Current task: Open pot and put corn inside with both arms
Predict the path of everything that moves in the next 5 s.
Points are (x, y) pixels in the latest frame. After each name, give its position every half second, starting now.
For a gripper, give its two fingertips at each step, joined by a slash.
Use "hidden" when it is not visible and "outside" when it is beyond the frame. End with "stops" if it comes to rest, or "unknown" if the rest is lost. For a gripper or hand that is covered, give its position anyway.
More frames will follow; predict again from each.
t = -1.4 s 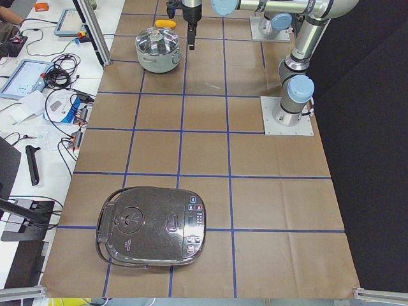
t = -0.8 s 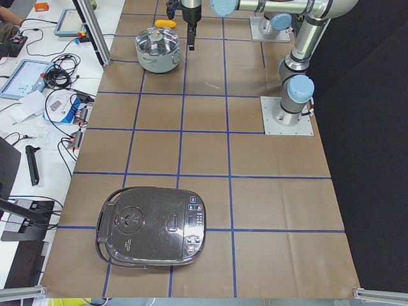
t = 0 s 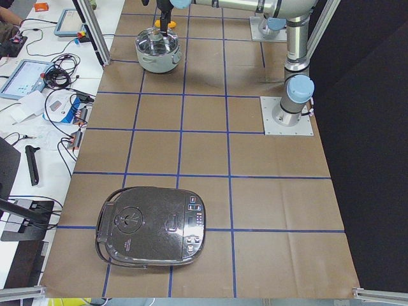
glass pot lid: (157, 40) (157, 40) (157, 40) (157, 40) (157, 39) (157, 44) (156, 66) (155, 88) (155, 102) (157, 106) (158, 111)
yellow corn cob: (165, 24) (165, 23) (165, 22) hidden hidden hidden hidden hidden hidden hidden (157, 52)
left gripper: (164, 36)/(164, 32) (159, 37)/(160, 33) (155, 39)/(155, 35) (154, 39)/(155, 35) (155, 37)/(155, 34) (155, 42)/(155, 39) (154, 63)/(154, 60) (153, 85)/(153, 82) (154, 95)/(154, 91) (159, 90)/(159, 85) (163, 85)/(163, 80)
right gripper: outside outside (165, 23)/(165, 20) outside outside outside outside outside (156, 38)/(156, 35) (157, 44)/(157, 41) (157, 51)/(157, 47)

